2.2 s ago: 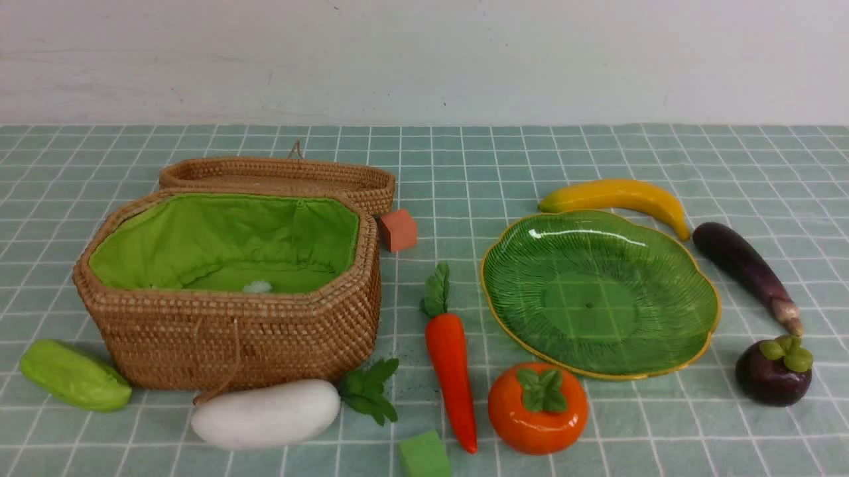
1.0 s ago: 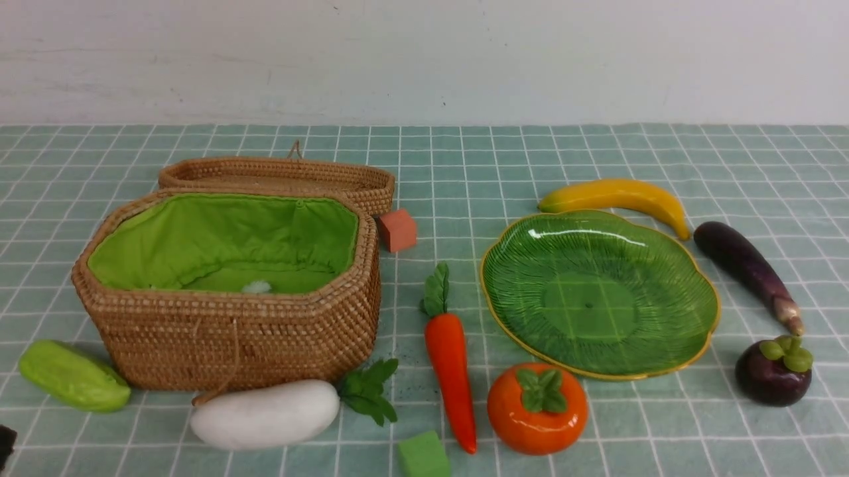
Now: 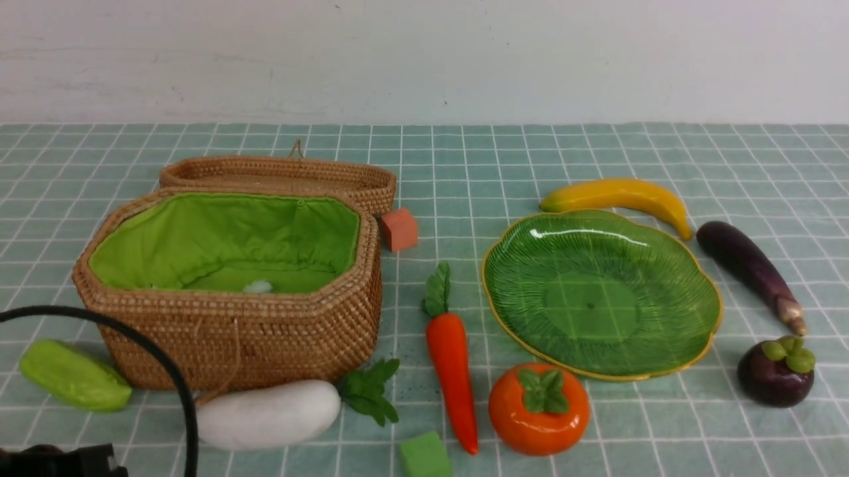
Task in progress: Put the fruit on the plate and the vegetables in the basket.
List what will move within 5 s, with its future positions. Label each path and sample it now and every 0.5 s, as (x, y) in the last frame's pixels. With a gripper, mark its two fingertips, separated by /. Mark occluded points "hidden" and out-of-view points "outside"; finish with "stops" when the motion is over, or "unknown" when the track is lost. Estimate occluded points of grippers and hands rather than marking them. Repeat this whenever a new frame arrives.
green gourd: (74, 375) (74, 375) (74, 375) (74, 375) (76, 363) (68, 376) (70, 384) (96, 285) (130, 148) (204, 199) (233, 276)
robot's left gripper: outside (103, 388)/(103, 388) outside outside/(43, 349) (22, 389)/(63, 333) (10, 379)/(59, 327) (23, 402)/(71, 352) (19, 394)/(60, 356) (131, 55)/(182, 81) (249, 167)/(256, 214) (239, 159)/(254, 227)

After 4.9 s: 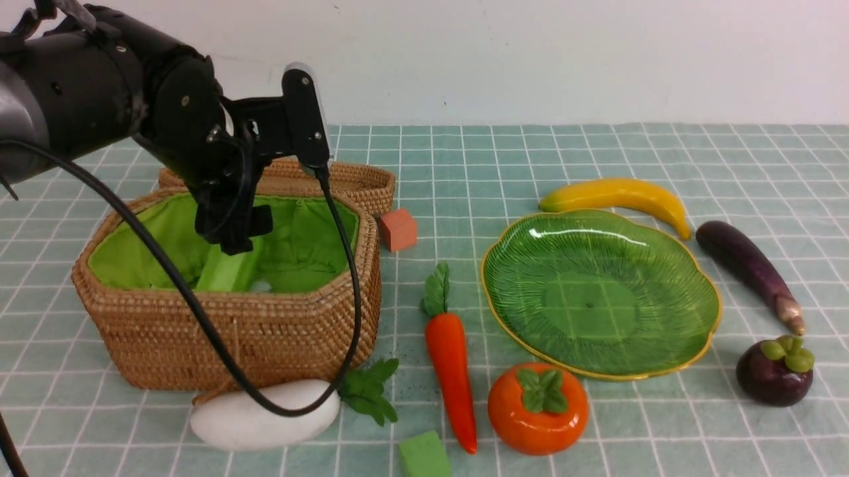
green gourd: (229, 270) (247, 299) (247, 299) (247, 299) (247, 299) (247, 299) (247, 299) (247, 299) (247, 299) (247, 299) hidden
white radish with leaves: (285, 409) (285, 409) (285, 409) (284, 404) (271, 322) (257, 241) (245, 225) (235, 250) (229, 262) (224, 272) (224, 272)
robot's left gripper: (246, 163)/(258, 229) (253, 211)/(259, 218) (263, 404)/(280, 449) (265, 368)/(286, 432) (260, 396)/(277, 449) (269, 318)/(294, 381) (202, 196)/(221, 252) (180, 182)/(223, 247) (415, 360)/(415, 360) (452, 340)/(498, 350) (429, 358)/(477, 369)

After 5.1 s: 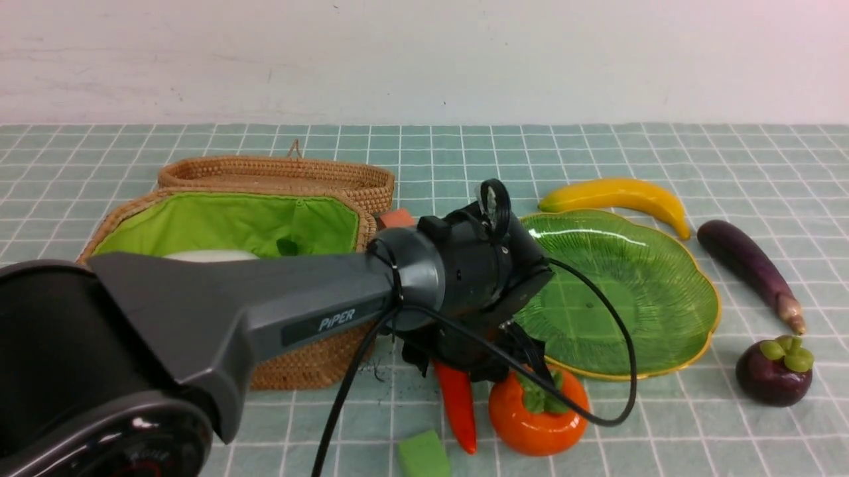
orange carrot: (450, 358) (463, 318) (370, 209) (232, 225) (240, 274) (252, 278) stops
orange persimmon: (539, 408) (539, 408) (539, 408) (539, 408) (539, 408) (539, 408) (539, 408) (539, 408) (532, 409) (517, 415) (555, 330)
robot's left gripper: (429, 360)/(474, 370) (446, 327)/(480, 334) (347, 162)/(366, 197) (195, 204)/(200, 237) (196, 193)/(222, 252) (284, 140)/(284, 140) (158, 461)/(158, 461) outside outside outside outside
robot's right gripper: outside outside outside outside outside outside (677, 381)/(687, 377) (567, 410)/(621, 405) (531, 406)/(592, 417) (497, 419)/(555, 434) (508, 395)/(561, 401)

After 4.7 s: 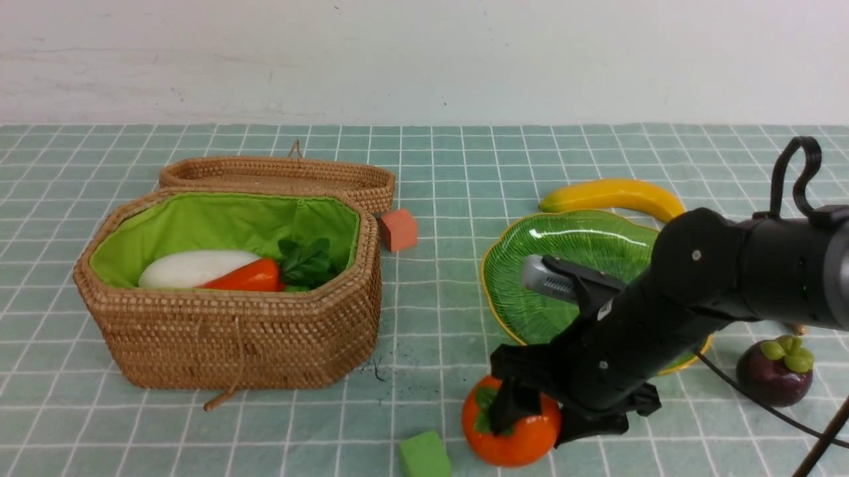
orange persimmon: (511, 419) (585, 272) (600, 309) (617, 305) (625, 327) (618, 326) (610, 325) (617, 326) stops
purple mangosteen: (775, 371) (775, 371) (775, 371) (775, 371) (781, 372) (730, 328) (679, 284) (648, 275) (624, 253) (580, 242) (581, 241)
purple eggplant: (749, 272) (749, 272) (749, 272) (749, 272) (749, 272) (749, 272) (749, 272) (749, 272) (749, 269) (745, 251) (686, 213)
robot's left gripper: outside (112, 467)/(112, 467) (108, 456)/(108, 456) (111, 463)/(111, 463) (114, 475)/(114, 475) (110, 469)/(111, 470) (98, 437)/(99, 438) (98, 435)/(99, 437) (88, 415)/(90, 418) (88, 418)/(90, 421) (83, 440)/(85, 442)
robot's right gripper: (496, 425)/(548, 435) (559, 287)/(610, 299) (583, 300)/(646, 315) (784, 341)/outside (751, 362)/(827, 381) (759, 369)/(827, 379) (640, 277)/(693, 281) (696, 204)/(759, 199) (762, 270)/(809, 266) (740, 286)/(768, 285) (686, 158)/(713, 155)

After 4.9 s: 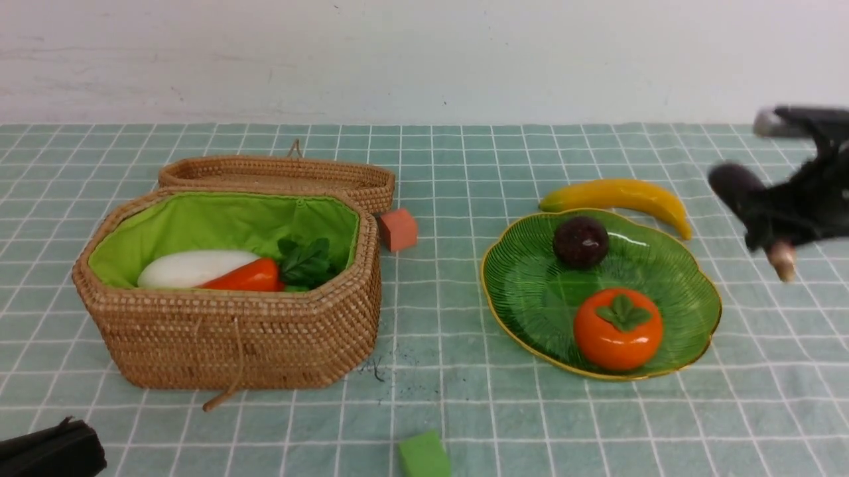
purple eggplant: (752, 216) (421, 199) (235, 206) (252, 232) stops
yellow banana: (621, 200) (621, 200) (621, 200) (621, 200) (621, 200) (623, 198) (659, 148) (698, 191) (677, 273) (659, 288) (659, 289)
robot's left gripper: (90, 442)/(92, 444) outside outside outside outside outside outside outside outside outside (107, 436)/(107, 436)
robot's right gripper: (741, 233)/(769, 233) (325, 136)/(346, 117) (246, 240)/(286, 192) (626, 73)/(646, 59) (665, 197)/(704, 193) (644, 216)/(671, 210) (699, 169)/(725, 169) (718, 242)/(753, 253) (681, 301)/(726, 318) (708, 257)/(757, 266) outside

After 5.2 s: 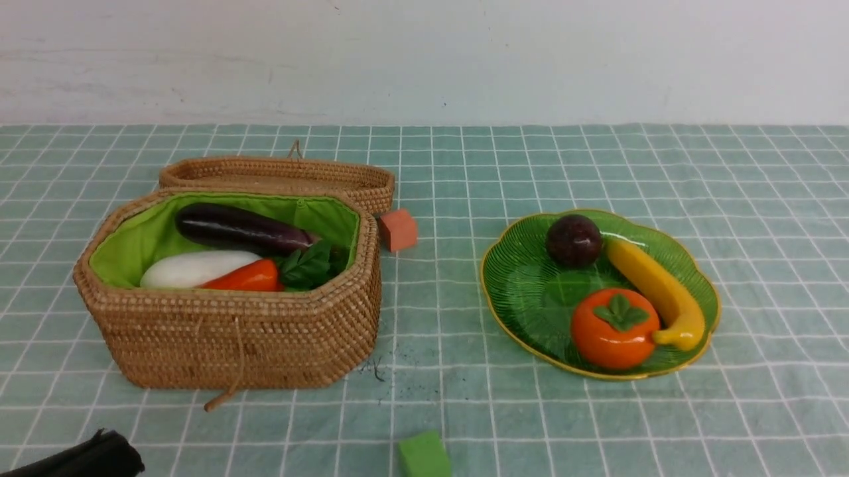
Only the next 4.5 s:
robot's left gripper: (124, 452)/(124, 452) (124, 475)/(124, 475) outside outside outside outside (69, 456)/(69, 456) outside stops

